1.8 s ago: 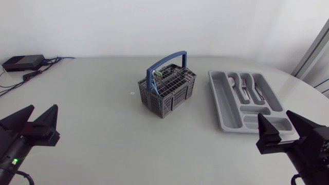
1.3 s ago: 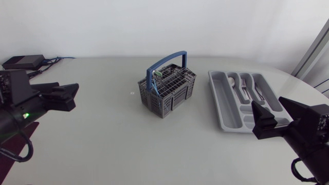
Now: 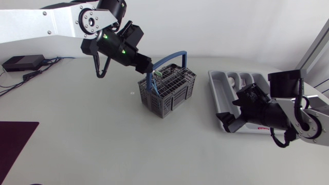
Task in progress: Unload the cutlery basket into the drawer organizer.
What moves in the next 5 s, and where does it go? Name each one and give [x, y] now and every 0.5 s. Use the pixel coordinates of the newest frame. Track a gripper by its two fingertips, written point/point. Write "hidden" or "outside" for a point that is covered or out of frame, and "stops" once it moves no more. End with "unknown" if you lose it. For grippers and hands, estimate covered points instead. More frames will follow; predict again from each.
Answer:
gray cutlery basket with blue handle: [167, 88] [167, 88] [164, 90] [149, 104] [144, 107] [144, 107] [146, 106] [148, 103] stops
blue chopstick: [160, 97] [160, 97] [154, 99] [131, 116] [126, 120] [126, 120] [124, 115] [120, 105] [120, 102] stops
blue chopstick: [157, 94] [157, 94] [153, 96] [130, 113] [123, 118] [123, 118] [123, 113] [121, 104] stops
robot's left gripper: [142, 69]/[154, 76] [150, 74]/[157, 78] [146, 79]/[149, 82] [118, 97]/[122, 102] [91, 81]/[101, 91] [100, 115]/[104, 119] [115, 112]/[118, 115] [119, 97]/[122, 99] [103, 96]/[107, 98] [109, 95]/[115, 99] [112, 93]/[118, 97]
robot's right gripper: [215, 116]/[233, 104] [212, 111]/[229, 99] [212, 111]/[228, 99] [207, 113]/[224, 99] [204, 107]/[220, 93] [186, 98]/[191, 94] [178, 99]/[179, 98] [178, 109]/[179, 108] [191, 102]/[194, 100] [190, 108]/[202, 98] [188, 109]/[201, 99]

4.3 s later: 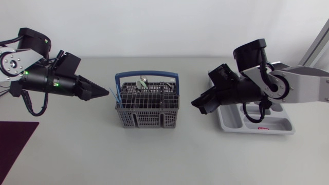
blue chopstick: [120, 102] [120, 102] [121, 103] [119, 99] [120, 97] [128, 97] [137, 97] [150, 100] [163, 104] [168, 104] [182, 107]
robot's left gripper: [106, 94]/[111, 98] [111, 95]/[117, 99] [115, 92]/[119, 94] [115, 92]/[117, 93] [103, 70]/[105, 71] [87, 43]/[89, 45] [139, 80]/[141, 81] [160, 80]/[162, 81] [167, 80]/[169, 81] [165, 80]/[167, 81] [122, 31]/[132, 28]
robot's right gripper: [191, 105]/[201, 97] [190, 108]/[202, 98] [188, 109]/[201, 99] [185, 113]/[198, 102] [182, 116]/[194, 104] [182, 107]/[195, 92] [171, 116]/[183, 95] [164, 127]/[175, 107] [162, 119]/[168, 109] [165, 115]/[165, 115] [172, 125]/[172, 124]

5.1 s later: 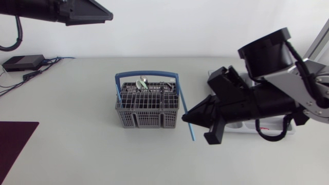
blue chopstick: [185, 108] [225, 95] [225, 100] [224, 105] [225, 106] stops
blue chopstick: [121, 102] [121, 102] [121, 102] [121, 102] [121, 102] [121, 102] [121, 102] [117, 93] [108, 78] [122, 74] [137, 84]
robot's left gripper: [108, 26]/[118, 22] [104, 84]/[114, 96] [106, 90]/[114, 105] [109, 90]/[117, 107] [113, 94]/[120, 105] [118, 93]/[122, 100] [122, 95]/[124, 97] [121, 94]/[122, 95] [107, 68]/[108, 70] [120, 61]/[121, 63] [152, 85]/[153, 86]
robot's right gripper: [182, 120]/[182, 120] [219, 104]/[220, 104] [229, 103]/[229, 103] [221, 105]/[229, 106] [218, 98]/[232, 98] [214, 98]/[228, 96] [213, 100]/[227, 98] [211, 102]/[225, 99] [204, 103]/[218, 98] [185, 101]/[200, 89] [167, 118]/[180, 102]

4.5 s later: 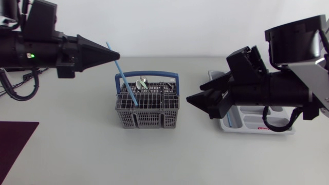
blue chopstick: [122, 74] [137, 84] [152, 95] [165, 101] [174, 101] [192, 99] [217, 98] [227, 102] [228, 105] [225, 107] [224, 108]
robot's left gripper: [120, 61]/[121, 63] [152, 85]/[153, 86] [162, 85]/[163, 86] [162, 85]/[163, 86] [142, 61]/[146, 62] [114, 71]/[123, 81] [129, 94]/[133, 98] [136, 105]/[138, 107] [133, 99]/[135, 102] [119, 99]/[121, 101] [115, 118]/[117, 120]
robot's right gripper: [185, 101]/[200, 89] [167, 118]/[180, 102] [158, 115]/[169, 103] [158, 114]/[161, 111] [162, 114]/[162, 114] [195, 109]/[195, 108] [214, 106]/[215, 105] [227, 107]/[227, 107] [228, 108]/[229, 109] [213, 94]/[226, 91] [186, 98]/[193, 95]

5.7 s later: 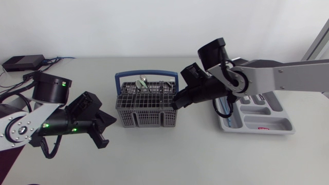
gray cutlery basket with blue handle: [147, 101] [146, 102] [145, 102] [146, 104] [147, 105] [148, 107] [148, 109] [148, 110] [148, 110] [148, 110] [141, 106]
robot's left gripper: [116, 124]/[118, 126] [125, 132]/[126, 135] [125, 132]/[127, 134] [121, 116]/[123, 118] [111, 99]/[113, 100] [120, 95]/[122, 96] [134, 88]/[136, 89] [113, 91]/[115, 93] [126, 135]/[127, 138] [137, 153]/[137, 156] [122, 134]/[123, 136]
robot's right gripper: [173, 101]/[174, 101] [190, 84]/[191, 84] [172, 79]/[172, 79] [167, 98]/[167, 98] [187, 98]/[187, 98] [174, 105]/[175, 104] [171, 115]/[171, 115] [177, 92]/[177, 92] [168, 83]/[168, 83] [164, 82]/[164, 82] [165, 83]/[165, 83]

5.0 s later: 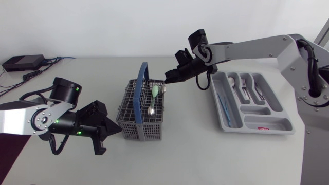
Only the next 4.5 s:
gray cutlery basket with blue handle: [141, 106] [143, 106] [146, 108] [146, 108] [145, 109] [142, 111] [140, 112] [140, 113] [141, 111] [142, 107]
robot's left gripper: [122, 134]/[123, 136] [122, 130]/[123, 132] [122, 130]/[123, 133] [120, 98]/[121, 100] [128, 87]/[129, 88] [139, 84]/[141, 85] [112, 93]/[114, 95] [108, 135]/[109, 138] [119, 138]/[119, 141] [119, 127]/[120, 129]
robot's right gripper: [165, 83]/[165, 83] [164, 77]/[164, 77] [162, 90]/[162, 90] [178, 108]/[179, 108] [170, 117]/[170, 117] [156, 127]/[157, 126] [181, 107]/[181, 107] [176, 93]/[176, 93] [169, 88]/[170, 88] [169, 91]/[169, 91]

